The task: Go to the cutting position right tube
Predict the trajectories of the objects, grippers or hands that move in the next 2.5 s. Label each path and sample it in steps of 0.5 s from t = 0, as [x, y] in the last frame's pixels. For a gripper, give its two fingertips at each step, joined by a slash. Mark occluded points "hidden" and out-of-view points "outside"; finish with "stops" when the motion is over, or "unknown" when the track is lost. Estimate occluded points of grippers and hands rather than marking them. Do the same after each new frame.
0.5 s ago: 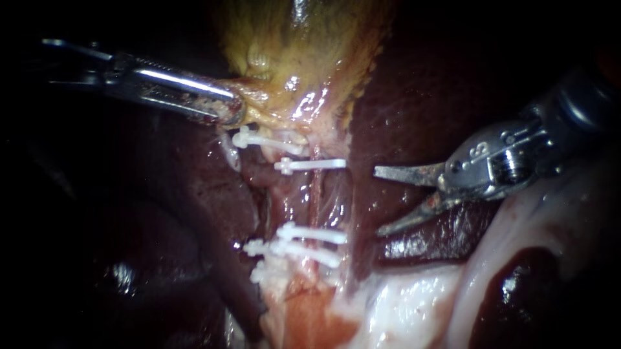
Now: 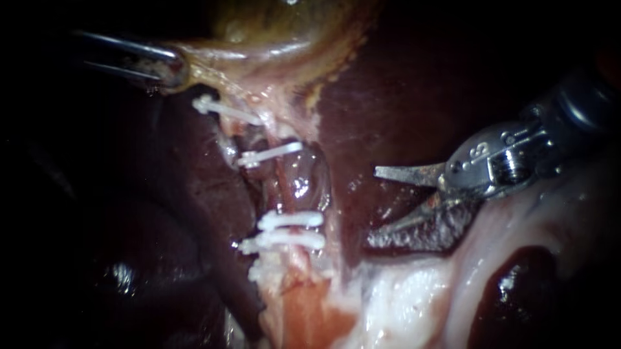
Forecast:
yellow-green gallbladder: [279, 41] [275, 41] [270, 42] stops
thin red tube with white clips: [285, 192] [281, 189] [278, 186] [274, 184] [269, 184] [267, 184]
left gripper: [186, 61]/[180, 85] [179, 59]/[173, 84] [172, 57]/[166, 82] [167, 55]/[160, 80] stops
right gripper: [376, 172]/[377, 234] [342, 164]/[340, 222] [308, 157]/[303, 211] [273, 153]/[266, 203] [237, 160]/[231, 207] [215, 164]/[211, 210]

